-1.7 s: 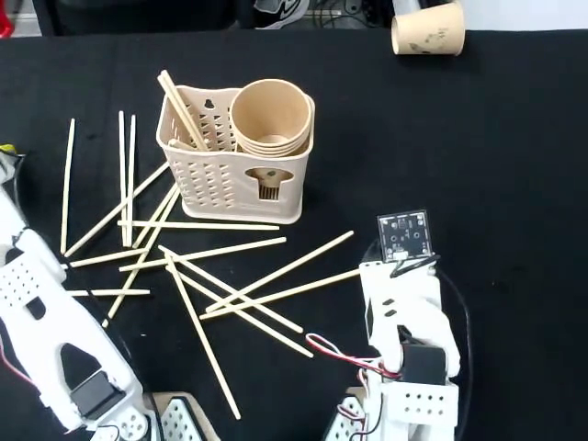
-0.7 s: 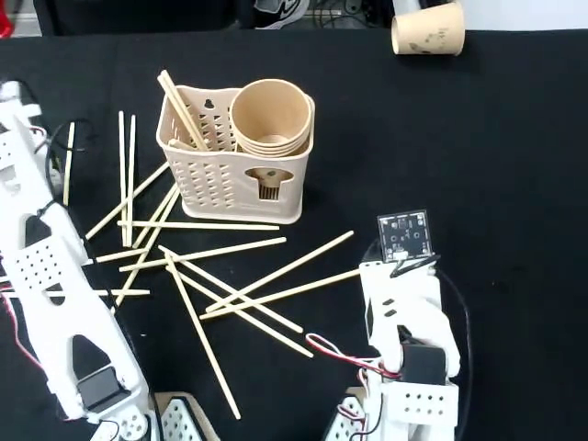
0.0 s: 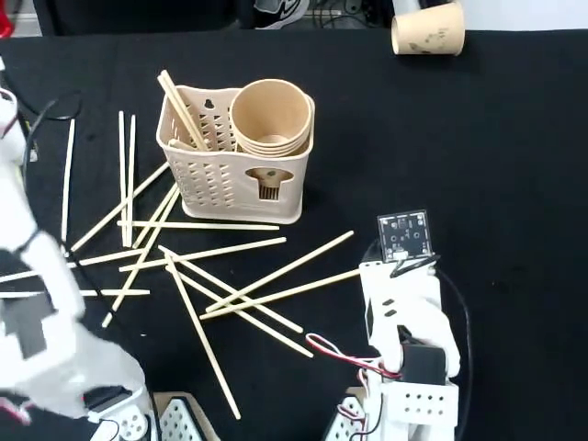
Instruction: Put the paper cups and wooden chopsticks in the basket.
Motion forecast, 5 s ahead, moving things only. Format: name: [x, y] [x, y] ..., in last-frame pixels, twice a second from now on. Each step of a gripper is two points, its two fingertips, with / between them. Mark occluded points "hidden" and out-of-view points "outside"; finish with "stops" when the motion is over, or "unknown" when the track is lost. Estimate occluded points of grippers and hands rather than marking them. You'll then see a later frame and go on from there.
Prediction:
wooden chopstick: hidden hidden [169, 75] [212, 107] [223, 117] [203, 118] [198, 118] stops
wooden chopstick: [67, 186] [67, 186] [67, 186] [67, 186] [67, 186] [67, 186] [68, 186] [69, 186] [42, 162] [28, 134] [66, 92]
left gripper: [0, 142]/[3, 141] [73, 110]/[79, 108] [147, 77]/[156, 75] [159, 85]/[182, 81] [86, 137]/[121, 123] [54, 180]/[83, 172] [57, 186]/[76, 182] [65, 184]/[73, 183] [40, 159]/[48, 158] [29, 137]/[38, 135] [68, 113]/[81, 108]

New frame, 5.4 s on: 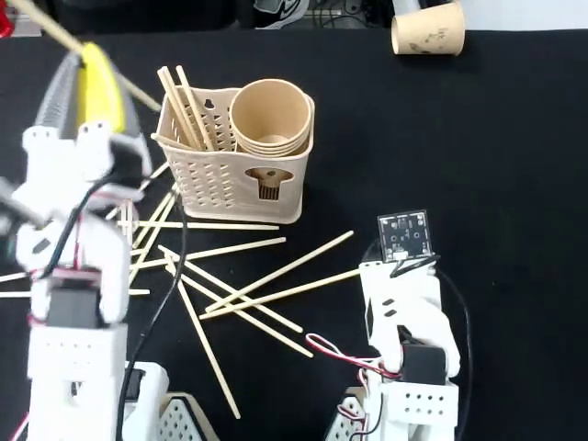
wooden chopstick: [83, 51] [145, 72] [186, 114] stops
wooden chopstick: [123, 178] [123, 178] [123, 178] [123, 178] [123, 178] [121, 178] [109, 178] [90, 156] [59, 119] [78, 133] [105, 91]
wooden chopstick: [130, 181] [130, 181] [130, 181] [130, 181] [129, 181] [125, 181] [116, 182] [128, 175] [141, 161] [159, 157] [166, 155]
wooden chopstick: [119, 209] [119, 209] [119, 209] [119, 209] [118, 208] [117, 208] [113, 206] [153, 231] [145, 220] stops
left gripper: [73, 51]/[89, 44] [138, 65]/[147, 62] [115, 115]/[157, 106] [79, 152]/[114, 141] [103, 154]/[129, 146] [112, 149]/[129, 145] [101, 138]/[108, 136] [78, 106]/[85, 103] [44, 64]/[53, 62] [66, 79]/[78, 75] [86, 55]/[99, 51]

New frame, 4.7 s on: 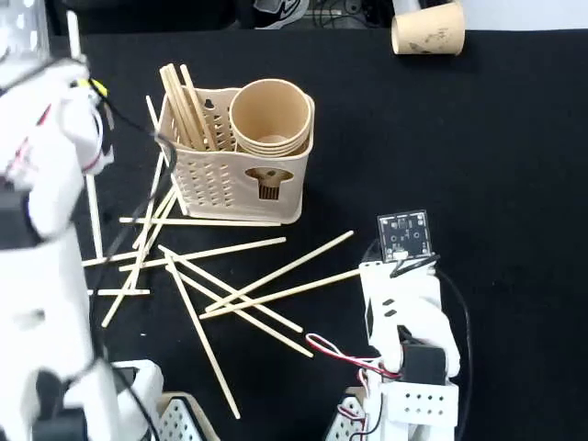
wooden chopstick: [86, 138] [118, 60] [158, 83] [198, 106] [231, 123] [233, 120] [236, 116] [236, 116] [236, 116] [236, 116] [231, 118]
wooden chopstick: [166, 155] [166, 155] [166, 155] [166, 155] [166, 155] [166, 155] [166, 155] [166, 155] [160, 158] [147, 167] [143, 178]
wooden chopstick: [147, 221] [147, 221] [147, 221] [147, 221] [147, 221] [147, 221] [147, 221] [147, 221] [147, 225] [150, 240] [156, 255]
wooden chopstick: [200, 222] [200, 222] [200, 222] [200, 222] [200, 222] [200, 222] [200, 222] [200, 222] [200, 224] [200, 231] [200, 236]
left gripper: [75, 85]/[87, 80] [94, 35]/[107, 31] [111, 39]/[134, 30] [128, 42]/[162, 28] [140, 52]/[182, 33] [135, 86]/[166, 67] [129, 120]/[150, 101] [139, 135]/[155, 120] [143, 144]/[155, 134] [135, 151]/[143, 146] [130, 158]/[138, 154]

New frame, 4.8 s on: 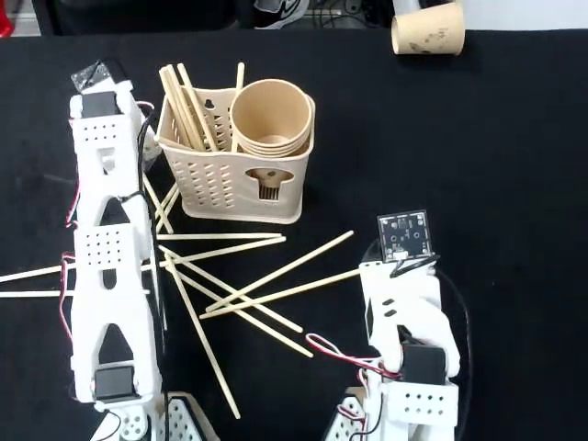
wooden chopstick: [200, 117] [199, 124] [197, 130] [181, 136] [186, 135] stops
wooden chopstick: [189, 117] [188, 124] [187, 131] [176, 135] [179, 134] stops
wooden chopstick: [236, 116] [224, 122] [212, 129] [191, 134] [186, 134] stops
wooden chopstick: [143, 175] [141, 183] [139, 191] [116, 168] [87, 121] [117, 109] [187, 119] [212, 133] stops
left gripper: [131, 158]/[139, 153] [128, 159]/[136, 155] [125, 160]/[133, 156] [97, 147]/[109, 141] [84, 120]/[101, 113] [110, 105]/[135, 98] [164, 98]/[197, 92] [46, 147]/[96, 122] [0, 276]/[3, 255] [0, 284]/[5, 262] [0, 292]/[7, 269]

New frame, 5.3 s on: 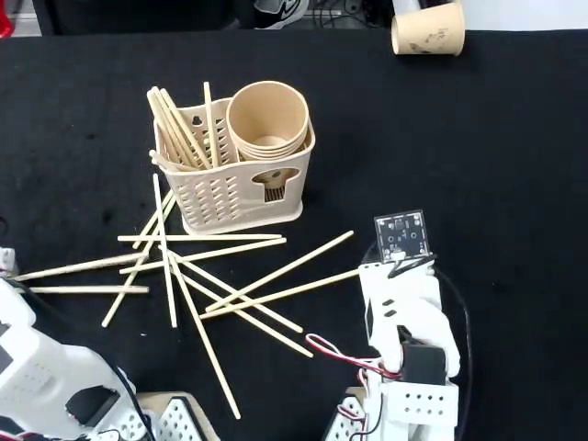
wooden chopstick: [212, 133] [212, 133] [212, 133] [212, 133] [212, 133] [212, 133] [212, 133] [211, 133] [203, 134] [192, 136] [192, 136]
wooden chopstick: [74, 268] [68, 291] [66, 294] [68, 287] [62, 258] [28, 144] [64, 29] [153, 93] [200, 133] [190, 136] [190, 136]
wooden chopstick: [73, 289] [67, 299] [65, 303] [61, 316] [58, 327] [58, 327] [58, 327] [58, 327] [58, 327] [58, 327] [53, 331]
left gripper: [0, 292]/[6, 275] [0, 293]/[1, 284] [0, 292]/[1, 285] [2, 286]/[4, 279] [3, 281]/[6, 274] outside [0, 0]/[18, 0] [77, 47]/[111, 41] [74, 148]/[101, 134] [4, 282]/[12, 260] [8, 319]/[21, 299]

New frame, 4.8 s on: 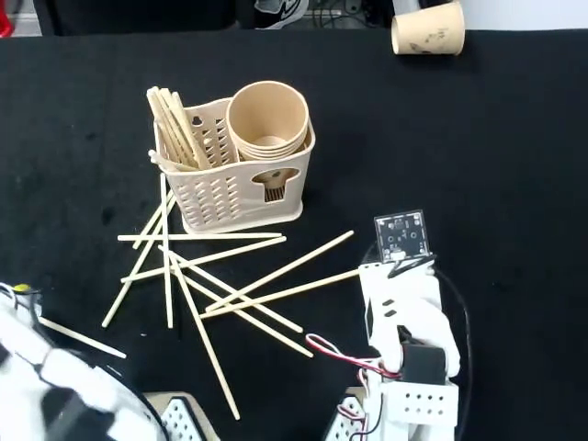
wooden chopstick: [58, 327] [45, 336] [37, 342] hidden [26, 158] [116, 75] [158, 93] [181, 118] [194, 132] stops
left gripper: [11, 319]/[28, 294] [4, 319]/[10, 305] [0, 315]/[0, 308] [0, 308]/[0, 300] outside [80, 45]/[93, 40] [84, 87]/[100, 78] [48, 143]/[69, 128] [50, 193]/[74, 175] [109, 236]/[132, 219] [119, 244]/[130, 236]

